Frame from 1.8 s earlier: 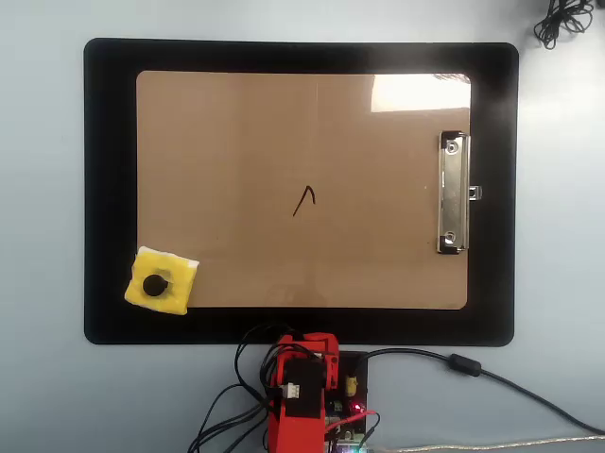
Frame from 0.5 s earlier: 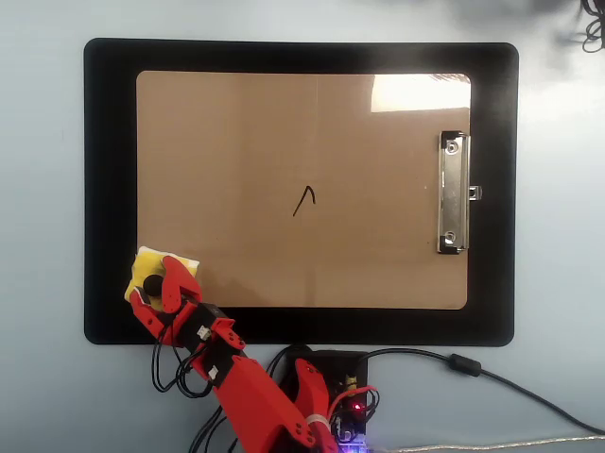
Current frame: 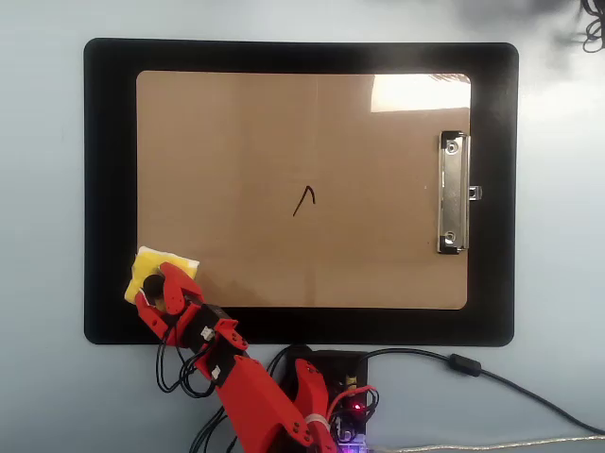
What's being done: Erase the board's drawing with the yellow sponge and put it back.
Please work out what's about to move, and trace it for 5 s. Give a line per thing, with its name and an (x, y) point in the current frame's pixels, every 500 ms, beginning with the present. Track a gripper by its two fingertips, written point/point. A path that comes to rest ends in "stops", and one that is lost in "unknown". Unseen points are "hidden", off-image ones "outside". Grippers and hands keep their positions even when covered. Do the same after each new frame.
yellow sponge with black knob: (163, 281) (159, 280) (212, 259) (266, 237) (301, 229) (309, 242) (309, 233) (307, 224) (305, 206) (305, 164) (304, 170)
red robot gripper: (140, 293)/(164, 265) (145, 295)/(163, 271) (197, 267)/(220, 252) (250, 240)/(277, 234) (285, 227)/(314, 227) (294, 237)/(322, 239) (293, 228)/(321, 229) (291, 219)/(320, 220) (289, 201)/(318, 201) (289, 160)/(317, 160) (288, 165)/(316, 165)

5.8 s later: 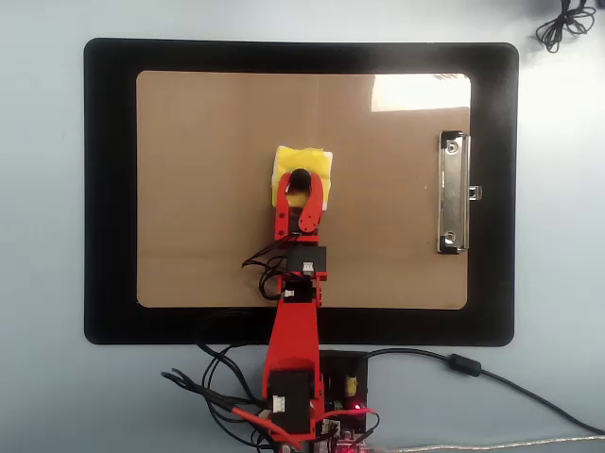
yellow sponge with black knob: (302, 178) (276, 231) (312, 191) (321, 195) (331, 213) (334, 194) (287, 207) (170, 254) (161, 281) stops
red robot gripper: (285, 175)/(315, 175) (259, 230)/(288, 226) (296, 186)/(325, 188) (305, 191)/(334, 192) (315, 208)/(343, 211) (318, 189)/(346, 193) (268, 204)/(298, 201) (150, 259)/(179, 239) (143, 290)/(167, 265) (133, 294)/(160, 267) (165, 296)/(200, 268)

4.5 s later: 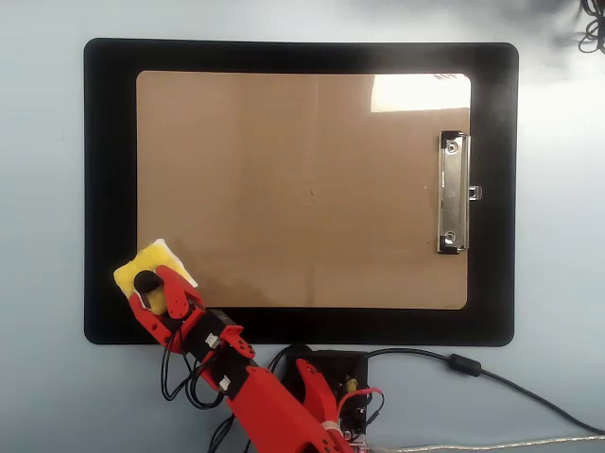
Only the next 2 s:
red robot gripper: (133, 294)/(160, 267) (165, 296)/(200, 268) (264, 271)/(301, 266) (287, 332)/(308, 328) (293, 337)/(310, 335)

